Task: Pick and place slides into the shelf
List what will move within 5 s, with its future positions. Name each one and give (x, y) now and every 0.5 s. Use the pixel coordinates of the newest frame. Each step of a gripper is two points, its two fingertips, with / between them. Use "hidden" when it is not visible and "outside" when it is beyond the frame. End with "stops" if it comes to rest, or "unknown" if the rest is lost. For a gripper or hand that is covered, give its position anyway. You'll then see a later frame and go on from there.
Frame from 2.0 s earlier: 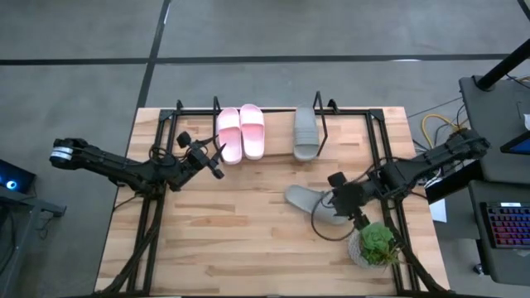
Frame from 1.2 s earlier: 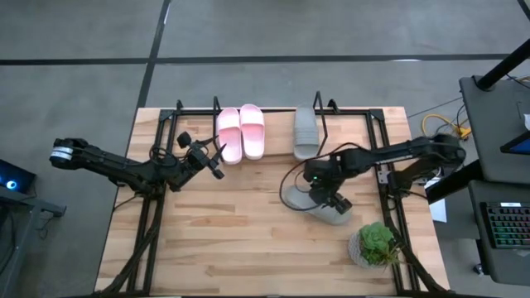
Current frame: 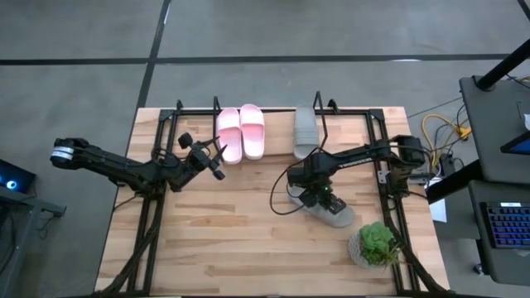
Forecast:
gray slide sandal: (321, 205) (322, 205) (323, 206) (308, 197) (283, 164) (278, 134) (279, 128) (281, 125) (282, 124) (280, 129) (278, 138)
robot's right gripper: (327, 210)/(323, 206) (331, 213)/(324, 208) (330, 213)/(327, 211) (318, 209)/(317, 209) (284, 174)/(284, 174) (275, 142)/(275, 142) (276, 134)/(276, 134) (277, 129)/(277, 129) (277, 133)/(277, 133) (277, 134)/(277, 133) (279, 133)/(278, 128)

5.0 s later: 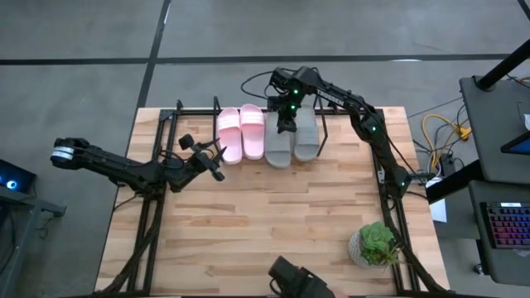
robot's right gripper: (279, 133)/(278, 128) (276, 127)/(276, 121) (276, 148)/(273, 142) (276, 152)/(275, 146) (281, 154)/(280, 143) (281, 153)/(279, 144) (281, 148)/(280, 141) (283, 139)/(283, 138) (283, 140)/(283, 140) (282, 142)/(283, 139) (284, 147)/(285, 138)

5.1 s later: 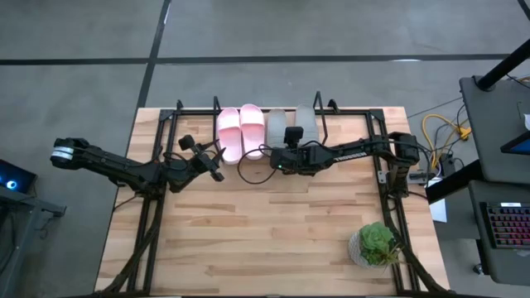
robot's left gripper: (219, 140)/(224, 147) (219, 140)/(224, 147) (219, 140)/(224, 147) (232, 156)/(235, 165) (227, 166)/(227, 167) (208, 153)/(208, 153) (199, 159)/(199, 159) (206, 173)/(206, 173) stops
robot's right gripper: (284, 147)/(285, 138) (283, 148)/(285, 136) (279, 152)/(281, 140) (270, 163)/(271, 151) (284, 165)/(285, 154) (284, 162)/(286, 152) (282, 159)/(284, 149) (284, 156)/(287, 147) (291, 157)/(292, 156) (319, 154)/(319, 154) (333, 161)/(333, 161)

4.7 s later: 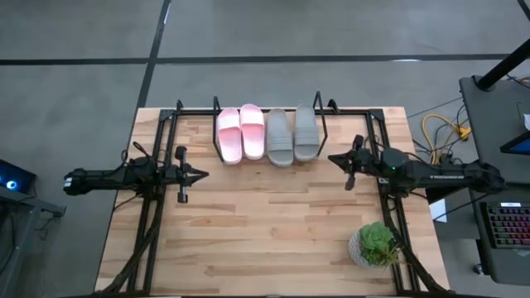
robot's right gripper: (327, 156)/(327, 156) (335, 165)/(335, 165) (335, 170)/(335, 170) stops

